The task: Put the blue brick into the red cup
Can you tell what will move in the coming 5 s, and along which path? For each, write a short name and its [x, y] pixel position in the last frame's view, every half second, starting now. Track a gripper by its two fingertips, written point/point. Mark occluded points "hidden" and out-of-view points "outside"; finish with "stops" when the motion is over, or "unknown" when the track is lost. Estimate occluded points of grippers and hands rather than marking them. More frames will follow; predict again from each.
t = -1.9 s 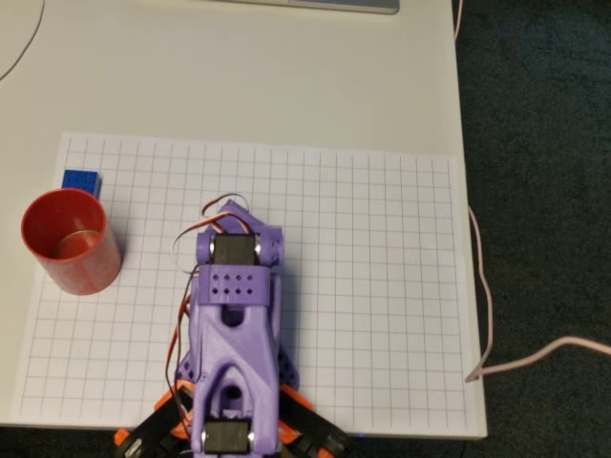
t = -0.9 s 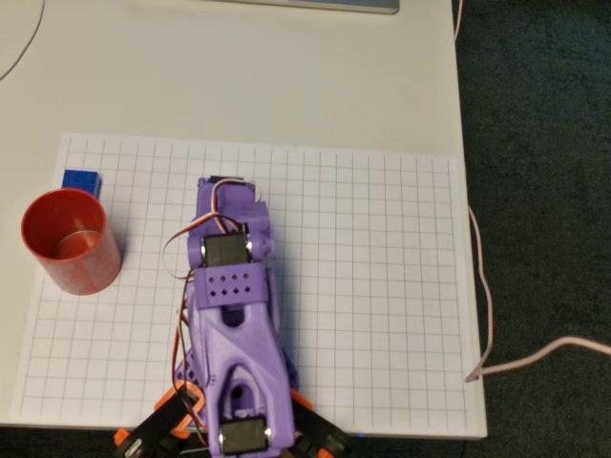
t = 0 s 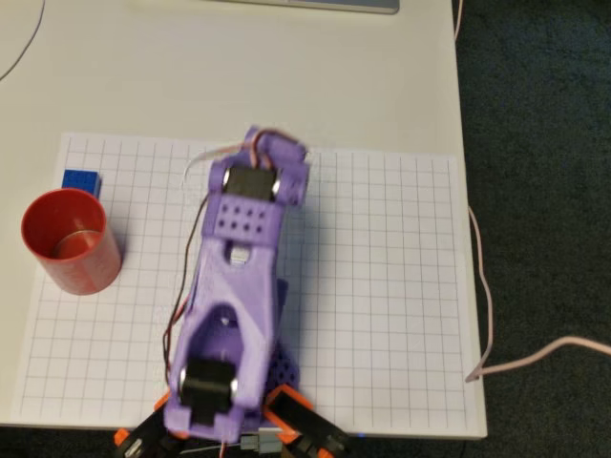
blue brick: [81, 185] [81, 185] [81, 185] [81, 185] [81, 185] [81, 185] [81, 185] [81, 185] [83, 186] [92, 188] [94, 178]
gripper: [276, 164]/[276, 164] [245, 56]/[245, 56] [174, 49]/[174, 49] [57, 109]/[57, 109] [66, 139]/[66, 139] [90, 178]/[90, 178] [74, 173]/[74, 173] [82, 182]/[80, 182] [89, 176]/[10, 172] [103, 191]/[35, 192] [114, 181]/[90, 180]

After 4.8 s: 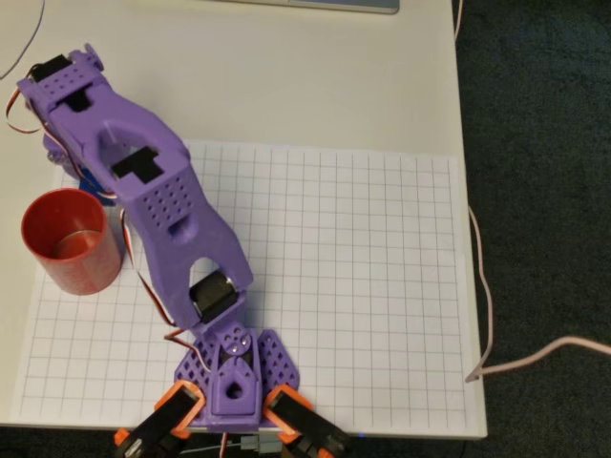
blue brick: [97, 190] [90, 159] [82, 81] [63, 100] [49, 169] [43, 213] [59, 230] [79, 240] stops
gripper: [112, 182]/[88, 181] [111, 172]/[87, 170] [99, 36]/[72, 24] [83, 79]/[51, 71] [67, 195]/[31, 190] [62, 220]/[28, 213] [67, 203]/[34, 196] [70, 205]/[7, 195] [79, 212]/[65, 211] [79, 208]/[78, 208] [178, 49]/[178, 49]

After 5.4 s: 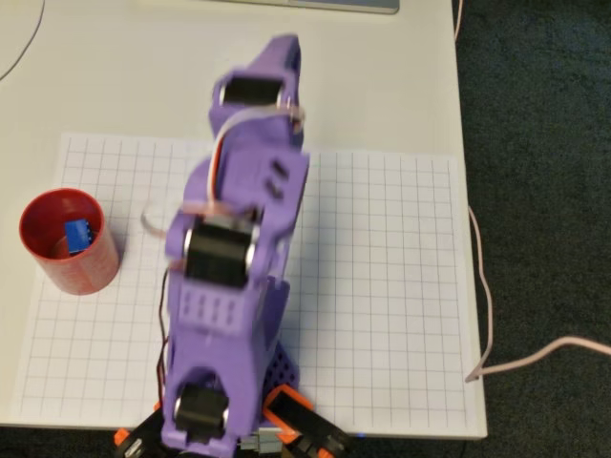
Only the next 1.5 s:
gripper: [288, 45]/[288, 45] [254, 107]/[254, 107] [252, 196]/[252, 196] [252, 197]/[252, 196]

